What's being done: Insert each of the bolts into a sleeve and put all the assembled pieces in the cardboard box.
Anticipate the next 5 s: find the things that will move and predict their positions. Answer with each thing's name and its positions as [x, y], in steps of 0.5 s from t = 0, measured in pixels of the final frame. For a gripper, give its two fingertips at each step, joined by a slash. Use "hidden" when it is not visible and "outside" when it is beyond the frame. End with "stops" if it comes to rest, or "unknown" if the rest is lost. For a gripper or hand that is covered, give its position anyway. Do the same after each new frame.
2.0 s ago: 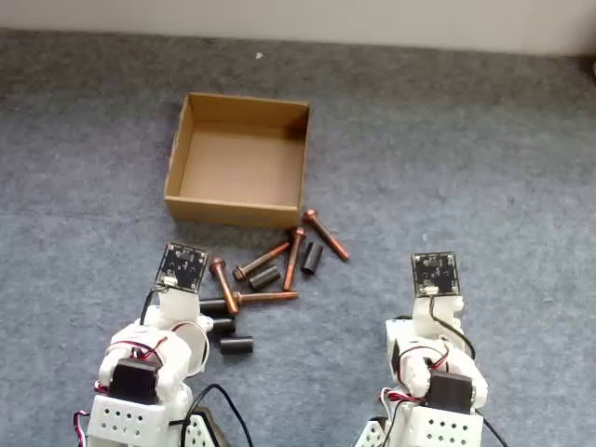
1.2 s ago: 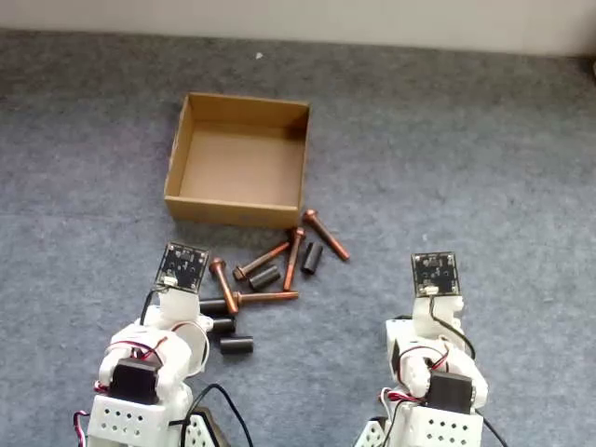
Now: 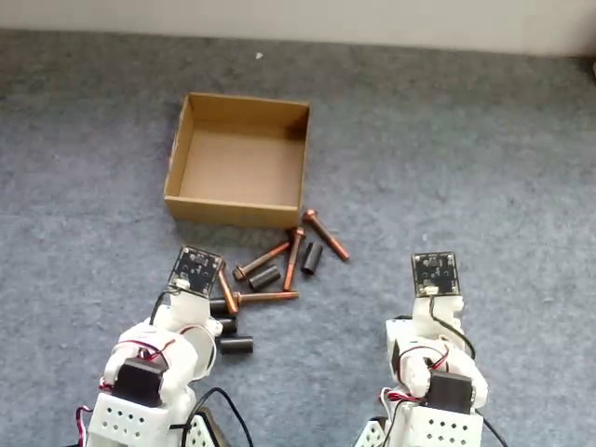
black sleeve: [312, 258] [312, 258] [312, 258] hidden [312, 258] hidden [316, 243] hidden hidden [414, 231] hidden
left gripper: [192, 314]/[199, 316] [151, 304]/[158, 304] [138, 305]/[145, 305] [137, 305]/[144, 305] [137, 305]/[144, 305] [137, 305]/[144, 305] [129, 299]/[136, 299] [132, 274]/[141, 275] [196, 251]/[213, 256] [262, 248]/[285, 257] [269, 243]/[288, 251]
right gripper: [403, 317]/[411, 317] [403, 310]/[411, 310] [369, 272]/[384, 268] [312, 252]/[337, 248] [300, 256]/[325, 259] [303, 255]/[322, 258] [325, 237]/[342, 240] [366, 238]/[383, 241] [395, 233]/[413, 239] [410, 228]/[427, 236] [412, 230]/[429, 239]

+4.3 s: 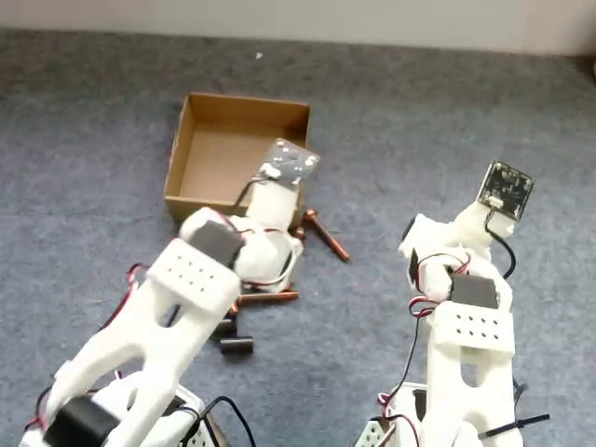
black sleeve: [414, 231] hidden hidden hidden [370, 227] [291, 250] [256, 260] [249, 259] [249, 251] [251, 246] [258, 218]
copper bolt: [293, 257] [291, 255] [288, 253] [285, 251] [230, 189] [208, 203] [205, 216] [223, 223] [237, 226] [248, 238] [259, 217]
left gripper: [259, 250]/[283, 259] [266, 245]/[287, 253] [274, 241]/[291, 247] [281, 237]/[294, 241] [238, 192]/[256, 195] [191, 191]/[216, 192] [185, 202]/[212, 203] [206, 209]/[232, 210] [219, 212]/[245, 213] [218, 222]/[258, 235] [188, 231]/[225, 245]
right gripper: [409, 227]/[426, 236] [411, 229]/[428, 238] [414, 232]/[431, 240] [416, 234]/[433, 242] [356, 223]/[379, 220] [275, 251]/[300, 238] [240, 263]/[264, 244] [234, 261]/[255, 242] [235, 255]/[255, 234] [237, 249]/[260, 225] [244, 219]/[268, 199]

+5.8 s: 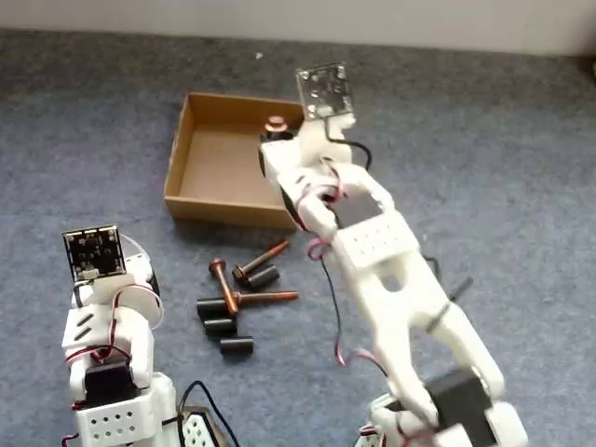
black sleeve: [277, 143] hidden hidden hidden hidden [290, 170] stops
copper bolt: [277, 140] hidden hidden hidden hidden [290, 170] stops
left gripper: [116, 236]/[123, 235] [115, 235]/[122, 234] [115, 235]/[122, 234] [115, 235]/[122, 234] [115, 235]/[122, 234] [115, 235]/[122, 234] [115, 235]/[122, 234] [119, 234]/[126, 233] [129, 234]/[137, 233] [141, 237]/[147, 236] [149, 249]/[167, 246]
right gripper: [265, 141]/[288, 137] [274, 160]/[292, 158] [277, 174]/[300, 172] [268, 207]/[294, 207] [256, 245]/[284, 247] [247, 275]/[276, 278] [253, 275]/[275, 278] [275, 265]/[292, 269] [319, 242]/[336, 245] [339, 252]/[357, 255] [346, 250]/[364, 254]

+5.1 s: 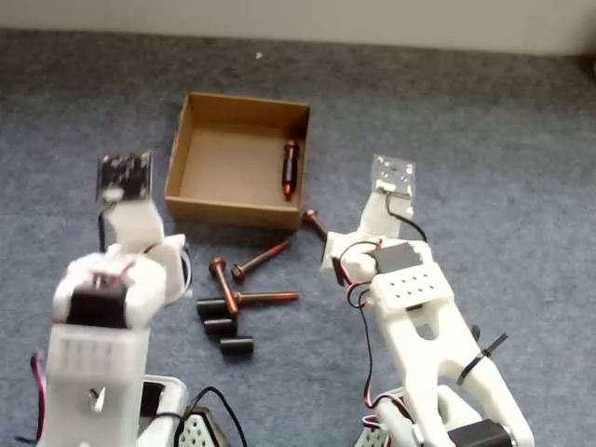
black sleeve: hidden hidden hidden hidden hidden hidden hidden [321, 245] [284, 259] [258, 274] [255, 277]
copper bolt: [223, 285] [223, 285] [223, 285] [219, 288] [214, 291] [215, 259] [209, 229] [195, 211] [184, 205] [206, 211] [233, 228]
black sleeve: [212, 306] [212, 306] [212, 306] [200, 311] [188, 316] [188, 316] [188, 316] [188, 316] [188, 316] hidden hidden
left gripper: [151, 251]/[171, 248] [203, 277]/[230, 275] [205, 277]/[233, 272] [205, 278]/[226, 274] [206, 278]/[220, 277] [205, 244]/[220, 241] [199, 214]/[215, 212] [184, 201]/[202, 199] [168, 196]/[188, 193] [187, 200]/[208, 198] [215, 216]/[237, 216]
right gripper: [347, 250]/[365, 253] [349, 250]/[367, 253] [349, 250]/[367, 253] [349, 250]/[367, 253] [349, 250]/[367, 253] [349, 250]/[367, 253] [338, 247]/[357, 248] [308, 245]/[331, 241] [269, 262]/[293, 250] [243, 278]/[265, 260] [240, 281]/[262, 262]

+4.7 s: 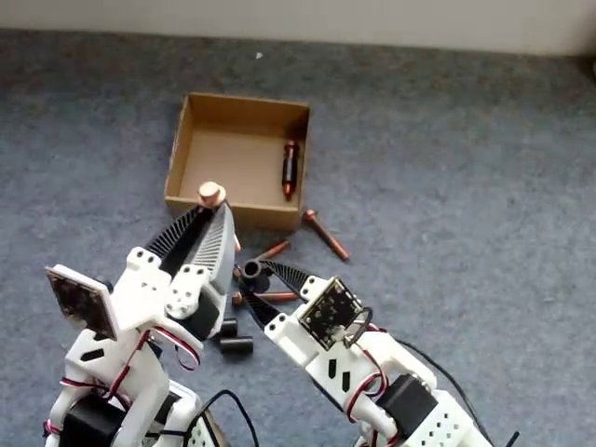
black sleeve: [254, 276] [255, 277] [255, 278] [255, 278] [281, 262] [308, 246] [325, 249] [326, 243] [298, 178] [285, 174] [272, 171]
copper bolt: [223, 216] [240, 237] [244, 251] [249, 265] [278, 253] [307, 241] [326, 247] [326, 241] [298, 175] [285, 173] [272, 170]
left gripper: [204, 205]/[225, 204] [223, 223]/[245, 224] [227, 239]/[249, 240] [231, 254]/[253, 255] [223, 253]/[247, 256] [216, 253]/[241, 258] [181, 253]/[189, 253] [166, 283]/[173, 283] [170, 277]/[178, 277] [160, 271]/[167, 270] [150, 265]/[157, 264]
right gripper: [239, 280]/[262, 262] [241, 282]/[262, 263] [242, 283]/[262, 263] [242, 283]/[262, 263] [268, 265]/[290, 249] [294, 247]/[319, 235] [312, 250]/[337, 241] [312, 243]/[337, 236] [285, 177]/[309, 170] [273, 174]/[295, 168] [267, 172]/[286, 168]

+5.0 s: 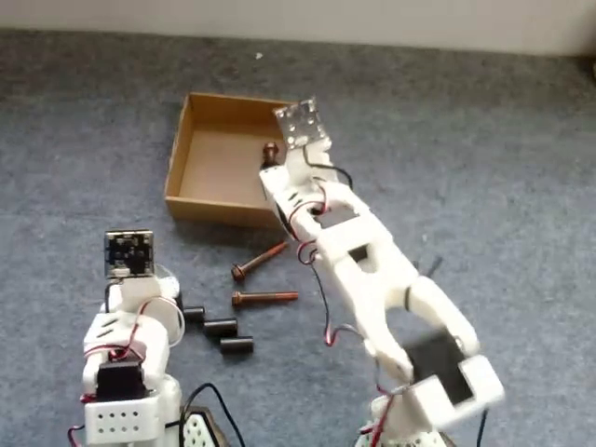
black sleeve: [221, 328] [221, 328] [221, 328] [221, 328] hidden hidden hidden hidden [285, 286] [346, 281] [401, 266]
black sleeve: [237, 345] [237, 345] [237, 345] [237, 345] hidden hidden hidden hidden [254, 344] stops
left gripper: [150, 265]/[157, 264] [144, 262]/[151, 261] [136, 261]/[143, 260] [100, 262]/[107, 259] [73, 262]/[80, 259] [73, 262]/[80, 259] [73, 262]/[80, 259] [73, 262]/[81, 259] [86, 267]/[94, 265] [130, 277]/[137, 277] [183, 265]/[193, 269]
right gripper: [263, 170]/[281, 166] [325, 200]/[347, 194] [338, 233]/[360, 224] [276, 288]/[292, 273] [226, 330]/[237, 310] [220, 337]/[229, 315] [226, 333]/[235, 316] [245, 311]/[255, 296] [280, 293]/[292, 280] [339, 285]/[355, 277] [392, 266]/[411, 266]

